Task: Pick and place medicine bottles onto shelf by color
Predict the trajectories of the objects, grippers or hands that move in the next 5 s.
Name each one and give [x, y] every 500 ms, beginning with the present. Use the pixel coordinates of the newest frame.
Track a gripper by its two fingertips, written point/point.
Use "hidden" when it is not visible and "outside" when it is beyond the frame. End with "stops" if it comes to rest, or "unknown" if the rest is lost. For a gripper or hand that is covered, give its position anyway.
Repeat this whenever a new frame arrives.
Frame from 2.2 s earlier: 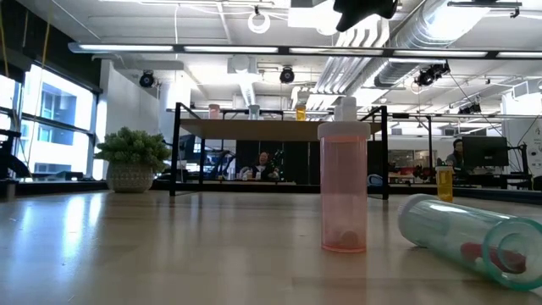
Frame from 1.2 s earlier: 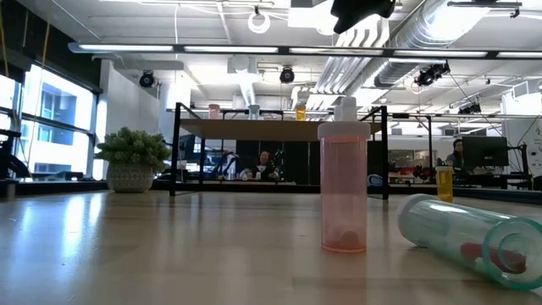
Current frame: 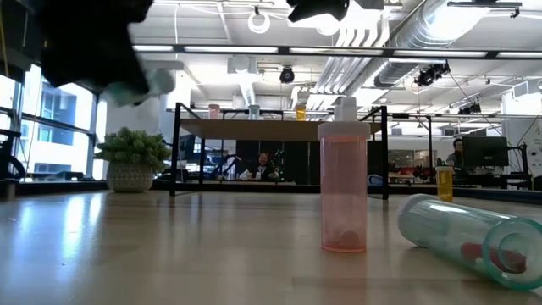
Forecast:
translucent teal pill bottle: [141, 87] [217, 19] [232, 18] [248, 17] [254, 24] [258, 28] [258, 29] [258, 30] [259, 33] [262, 38] [267, 46]
robot's left gripper: [149, 106]/[155, 98] [223, 37]/[225, 27] [249, 24]/[250, 18] [251, 25]/[252, 21] [256, 37]/[258, 33] [259, 37]/[261, 33] [259, 37]/[261, 34] [259, 37]/[261, 34] [259, 39]/[261, 35] [257, 42]/[262, 34] [245, 51]/[252, 46]
robot's right gripper: [289, 5]/[290, 20] outside outside outside outside [256, 13]/[259, 23] [258, 16]/[260, 25] [258, 18]/[260, 24] [260, 21]/[262, 27] [263, 27]/[265, 33] [266, 36]/[269, 40]

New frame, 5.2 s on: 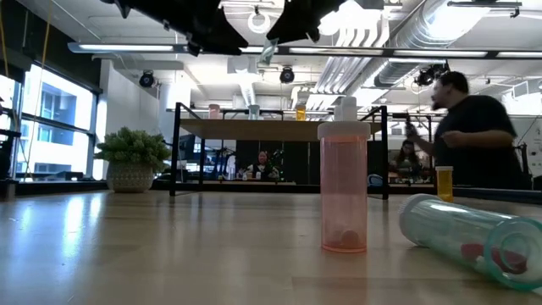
translucent teal pill bottle: [269, 49] [268, 68] [259, 87] [253, 92] [254, 100] [254, 104] [253, 108] stops
robot's left gripper: [239, 51]/[246, 46] [218, 54]/[222, 49] [206, 54]/[212, 50] stops
robot's right gripper: [269, 39]/[272, 43] [265, 62]/[268, 65] [255, 86]/[258, 88] [249, 72]/[252, 75] [251, 89]/[254, 92] [249, 99]/[253, 101] [249, 101]/[252, 103] [248, 101]/[253, 104] [246, 98]/[251, 101] [246, 88]/[251, 91] [252, 69]/[256, 73]

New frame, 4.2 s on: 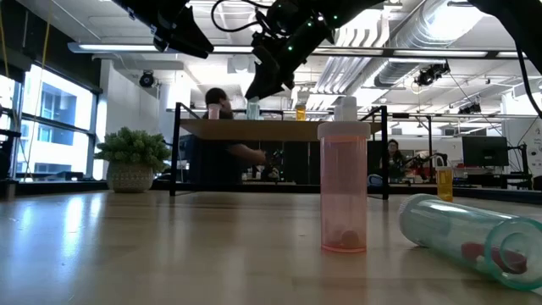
robot's left gripper: [205, 55]/[211, 51] [205, 56]/[211, 51] [207, 54]/[212, 46] [207, 43]/[207, 29] [198, 34]/[195, 14] [195, 29]/[192, 7] stops
robot's right gripper: [246, 97]/[251, 100] [247, 82]/[252, 86] [257, 61]/[259, 65] [283, 36]/[281, 47] [346, 39]/[339, 54] [421, 49]/[414, 61] [519, 85]/[509, 99] outside outside outside outside

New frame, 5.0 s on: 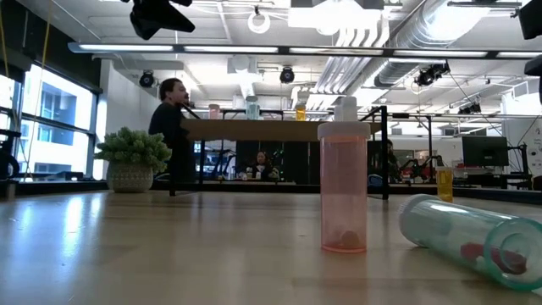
robot's left gripper: [195, 30]/[194, 9] [195, 31]/[194, 8] [195, 31]/[194, 8] [195, 31]/[194, 8] [195, 31]/[194, 8] [195, 31]/[194, 8] [195, 31]/[194, 8] [195, 31]/[194, 9] [195, 31]/[194, 9] [196, 36]/[200, 18] [199, 44]/[203, 27]
robot's right gripper: outside outside outside outside outside outside outside outside outside [458, 112]/[451, 118] [370, 71]/[370, 79]

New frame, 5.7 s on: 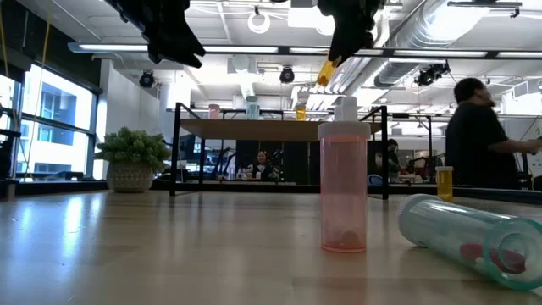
amber pill bottle: [329, 69] [315, 83] [306, 102] [304, 97] [303, 106] stops
robot's left gripper: [200, 65]/[204, 55] [193, 74]/[198, 67] stops
robot's right gripper: [331, 63]/[334, 67] [315, 79]/[318, 82] [308, 95]/[311, 96] [307, 91]/[309, 92] [306, 100]/[308, 101] stops

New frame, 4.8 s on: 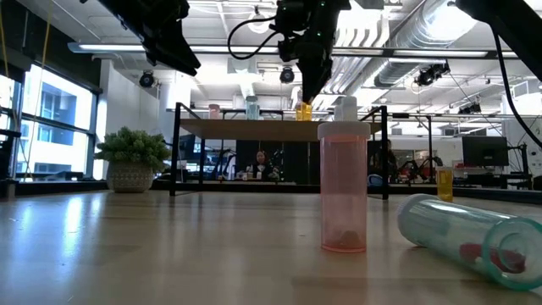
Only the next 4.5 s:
robot's left gripper: [194, 73]/[198, 67] [194, 73]/[198, 67] [194, 73]/[198, 67] [195, 72]/[198, 67] [199, 67]/[201, 60] [199, 63]/[199, 52] [194, 45]/[191, 24] [189, 34]/[184, 10] stops
robot's right gripper: [305, 102]/[308, 105] [300, 101]/[304, 104] [297, 96]/[301, 97] [298, 75]/[303, 78] [313, 65]/[314, 71] [357, 58]/[356, 68] [435, 66]/[439, 79] [506, 38]/[518, 61] outside outside

